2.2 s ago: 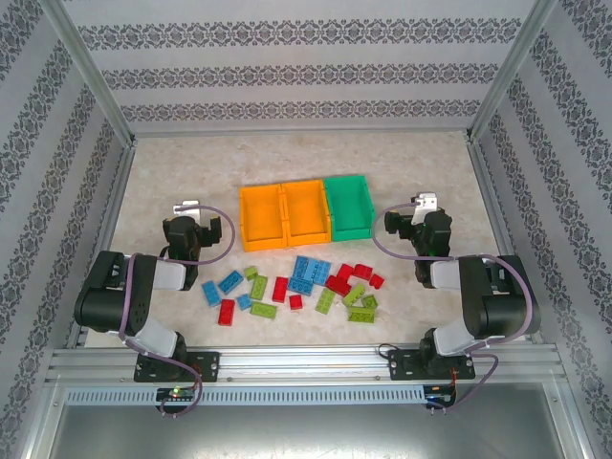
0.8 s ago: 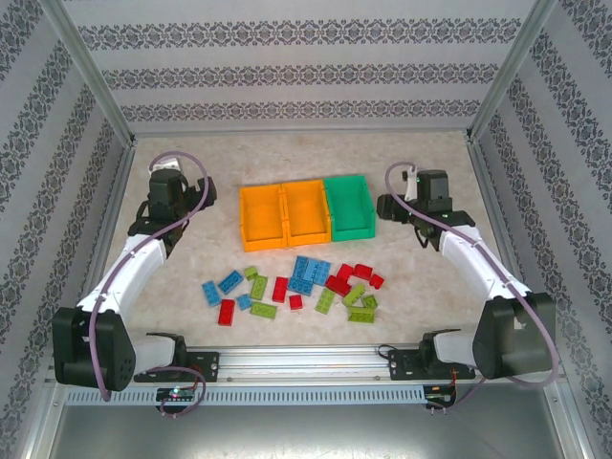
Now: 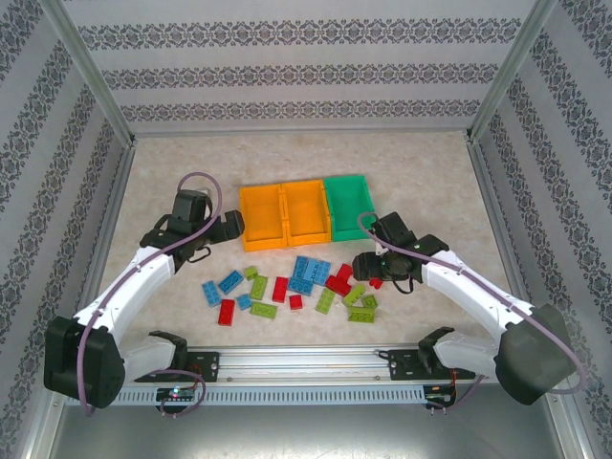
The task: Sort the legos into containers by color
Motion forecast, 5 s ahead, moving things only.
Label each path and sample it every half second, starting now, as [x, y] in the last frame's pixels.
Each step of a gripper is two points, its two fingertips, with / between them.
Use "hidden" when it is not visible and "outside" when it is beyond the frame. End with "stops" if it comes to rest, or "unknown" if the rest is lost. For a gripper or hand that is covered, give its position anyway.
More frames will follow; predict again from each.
small red brick: [377, 281] [377, 281] hidden hidden [381, 284] hidden hidden hidden hidden [343, 205] [344, 212]
robot's left gripper: [205, 229]/[237, 221] [206, 230]/[238, 223] [207, 232]/[239, 225] [207, 233]/[239, 227] [209, 232]/[241, 226] [211, 233]/[243, 227] [211, 233]/[243, 227] [211, 233]/[243, 227] [210, 234]/[243, 228] [204, 247]/[236, 240] [221, 265]/[251, 261]
robot's right gripper: [359, 271]/[382, 271] [367, 281]/[390, 282] [367, 281]/[387, 284] [377, 281]/[392, 285] [375, 282]/[397, 286] [378, 286]/[393, 287] [377, 286]/[393, 286] [377, 283]/[388, 283] [375, 261]/[382, 261] [348, 205]/[355, 206] [340, 209]/[355, 212]

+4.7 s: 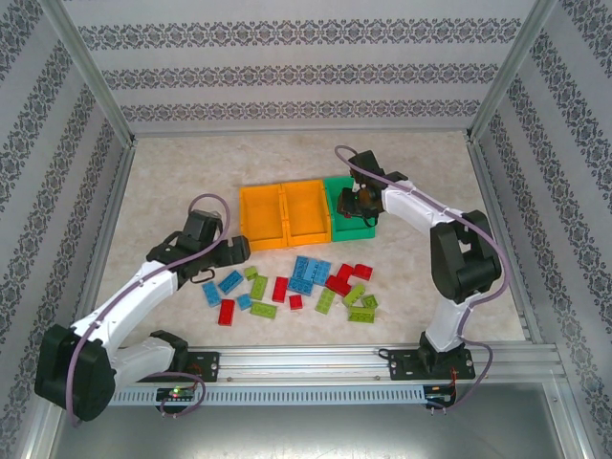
small red brick: [343, 205] [345, 219] stops
small green brick: [251, 273] [251, 273] [251, 273] [251, 273] [251, 273] [251, 273] hidden hidden hidden [306, 219] hidden
robot's left gripper: [211, 254]/[243, 248] [232, 266]/[260, 263] [237, 274]/[259, 269] [242, 275]/[262, 270] [245, 276]/[261, 272] [248, 275]/[258, 272] [263, 254]/[273, 253] [301, 208]/[310, 208] [299, 211]/[317, 212] [286, 211]/[312, 212] [275, 224]/[302, 226]
robot's right gripper: [343, 209]/[353, 211] [337, 209]/[355, 212] [351, 209]/[374, 213] [372, 215]/[394, 219] [373, 219]/[395, 223] [375, 223]/[397, 228] [376, 223]/[398, 228] [371, 249]/[394, 253] [362, 277]/[384, 282] [349, 292]/[371, 294] [351, 306]/[382, 309]

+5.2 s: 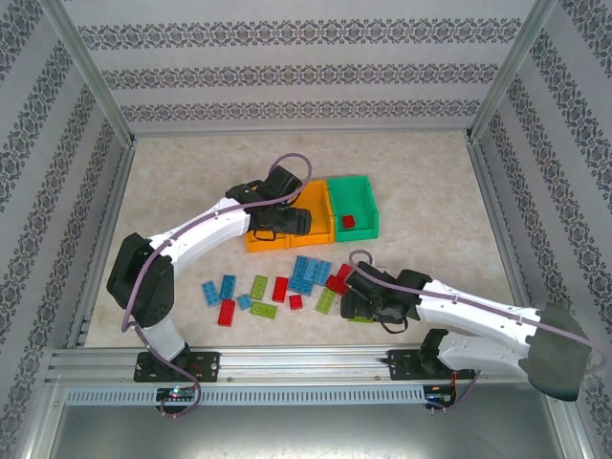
long green brick: [361, 315] [361, 315] [361, 315] hidden hidden hidden [316, 217] [319, 222] stops
long blue brick: [228, 287] [228, 287] [228, 287] [228, 287] [228, 287] [228, 287] [228, 287] [228, 287] [231, 276] [240, 250] [249, 223]
robot's left gripper: [274, 223]/[302, 225] [264, 220]/[296, 224] [257, 219]/[291, 223] [245, 224]/[280, 228] [235, 247]/[269, 253] [232, 257]/[266, 262] [220, 269]/[253, 272] [220, 278]/[247, 280] [227, 282]/[240, 283] [231, 265]/[241, 266] [246, 210]/[256, 210]
robot's right gripper: [350, 309]/[382, 312] [348, 309]/[379, 315] [352, 312]/[374, 316] [339, 277]/[361, 281] [307, 205]/[328, 206] [301, 203]/[322, 204] [297, 204]/[322, 205] [298, 201]/[326, 202] [304, 206]/[333, 207] [314, 221]/[343, 220] [327, 251]/[355, 250]

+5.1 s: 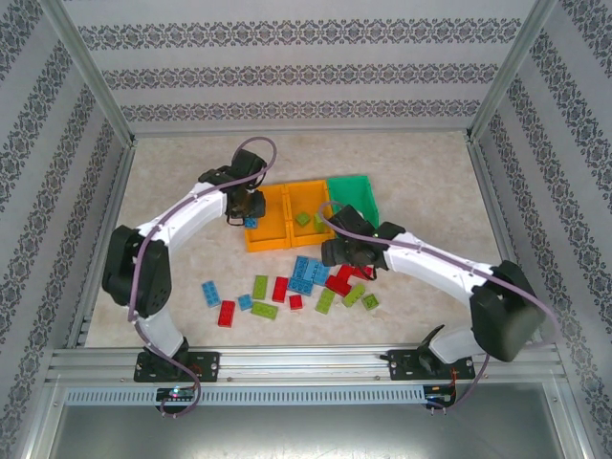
long green brick: [354, 295] hidden hidden hidden hidden hidden hidden hidden [308, 207] stops
long blue brick: [210, 294] [210, 294] [210, 294] [210, 294] [210, 294] [210, 294] [210, 294] [210, 294] [210, 294] [214, 286] [230, 250]
robot's left gripper: [247, 210]/[257, 210] [255, 207]/[273, 206] [252, 212]/[283, 208] [248, 219]/[278, 213] [246, 218]/[277, 213] [229, 222]/[261, 217] [204, 263]/[238, 257] [196, 291]/[230, 281] [198, 303]/[228, 291] [205, 299]/[221, 293] [214, 268]/[224, 264]
robot's right gripper: [330, 255]/[359, 253] [342, 288]/[373, 283] [338, 304]/[368, 288] [340, 305]/[367, 289] [344, 302]/[363, 291] [329, 266]/[349, 258] [302, 209]/[321, 206] [303, 203]/[323, 201] [298, 200]/[326, 197] [314, 204]/[346, 201] [343, 237]/[370, 236]

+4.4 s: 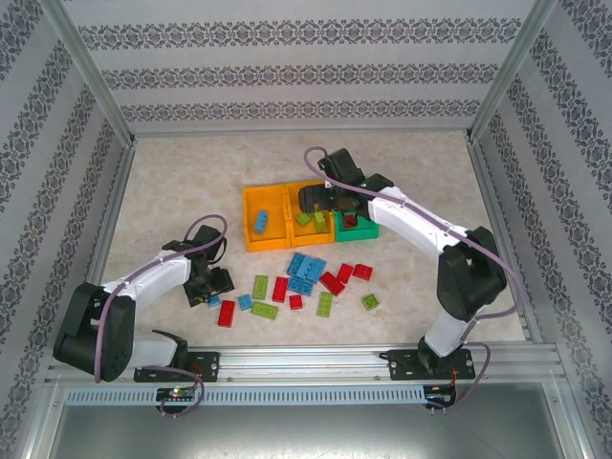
long blue brick: [210, 294] [227, 257] [244, 221] [259, 208] [272, 225] stops
robot's left gripper: [205, 299]/[226, 290] [210, 289]/[220, 284] [239, 201]/[248, 199] [254, 205]/[265, 203] [252, 211]/[274, 208] [239, 217]/[270, 214] [238, 220]/[269, 216] [237, 224]/[269, 220] [236, 225]/[267, 221] [231, 226]/[263, 222] [227, 233]/[259, 229]
robot's right gripper: [307, 200]/[339, 197] [339, 231]/[366, 229] [356, 258]/[383, 259] [362, 269]/[388, 274] [359, 260]/[381, 267] [347, 263]/[367, 268] [351, 275]/[371, 278] [355, 285]/[374, 285] [351, 282]/[370, 281] [360, 277]/[371, 277] [355, 219]/[365, 220]

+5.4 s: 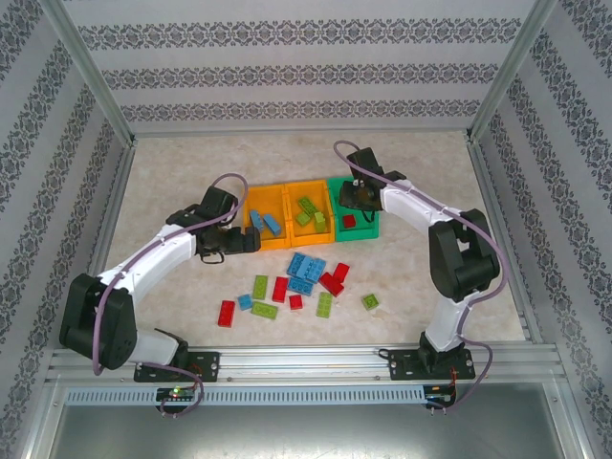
small blue brick: [244, 302] [244, 302] [244, 302] [244, 302] [245, 302] [246, 301] [247, 300] [246, 297] hidden [262, 201] [270, 209]
robot's left gripper: [221, 247]/[254, 244] [234, 258]/[265, 258] [231, 280]/[258, 278] [236, 300]/[254, 296] [239, 304]/[255, 300] [241, 303]/[255, 300] [242, 302]/[253, 299] [240, 297]/[250, 296] [242, 245]/[251, 244] [257, 202]/[266, 201] [254, 206]/[274, 204]
robot's right gripper: [345, 199]/[357, 201] [340, 199]/[363, 203] [352, 217]/[379, 221] [355, 226]/[383, 231] [360, 230]/[389, 235] [363, 228]/[392, 234] [366, 230]/[396, 236] [369, 235]/[400, 241] [370, 250]/[400, 256] [365, 281]/[392, 287] [357, 302]/[384, 304]

